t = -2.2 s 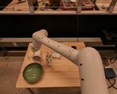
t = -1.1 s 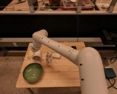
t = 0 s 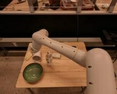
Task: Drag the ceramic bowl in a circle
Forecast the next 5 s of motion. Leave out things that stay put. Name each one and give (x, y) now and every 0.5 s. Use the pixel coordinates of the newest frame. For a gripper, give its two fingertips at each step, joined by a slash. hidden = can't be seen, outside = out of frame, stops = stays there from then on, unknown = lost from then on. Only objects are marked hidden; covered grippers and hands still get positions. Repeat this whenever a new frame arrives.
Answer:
green ceramic bowl: (33, 73) (33, 73) (33, 73) (33, 73) (33, 73) (33, 73) (33, 73) (32, 73) (33, 73) (38, 72) (45, 71)
robot's right gripper: (36, 52)/(27, 60) (39, 60)/(28, 68) (40, 63)/(28, 70) (46, 65)/(35, 70) (47, 66)/(36, 70) (47, 66)/(37, 70) (43, 68)/(38, 71) (42, 68)/(38, 70) (42, 68)/(40, 69) (47, 66)/(45, 67) (55, 66)/(52, 66)

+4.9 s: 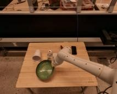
green ceramic bowl: (45, 70) (46, 75) (41, 79) (34, 80) (34, 73) (42, 69) (45, 73) (43, 78) (37, 80) (33, 75) (40, 70)
robot's right gripper: (54, 65)/(52, 66) (56, 70)/(53, 71) (50, 73)/(48, 75) (42, 72)/(40, 74) (42, 66)/(40, 67) (50, 64)/(48, 65) (55, 68)/(53, 68) (53, 72)/(50, 73) (46, 74)/(43, 75) (41, 68)/(39, 70) (49, 64)/(47, 65)

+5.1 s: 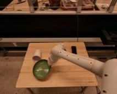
green ceramic bowl: (42, 69) (46, 75) (41, 82) (40, 80) (40, 75) (39, 71) (46, 72) (46, 77) (40, 82) (34, 79) (37, 73)
robot's right gripper: (51, 64)/(48, 65) (55, 70)/(53, 71) (51, 75)/(49, 76) (42, 75)/(40, 77) (41, 69)/(39, 70) (49, 66)/(46, 66) (56, 67)/(53, 68) (56, 72)/(54, 73) (50, 74)/(47, 76) (42, 72)/(39, 73) (45, 66)/(43, 67)

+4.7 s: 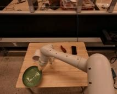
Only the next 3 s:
green ceramic bowl: (32, 77) (40, 70) (44, 73) (45, 76) (40, 80) (36, 79) (35, 72)
white paper cup: (37, 56) (37, 56) (36, 56) (36, 56) (34, 56) (34, 55) (35, 55)
clear plastic bottle: (52, 57) (52, 57) (48, 54) (46, 52) (45, 53) stops
robot's right gripper: (41, 70)/(39, 71) (49, 65)/(46, 66) (55, 67)/(52, 68) (56, 72)/(53, 73) (51, 75)/(48, 77) (44, 73)/(42, 74) (44, 66)/(42, 66)

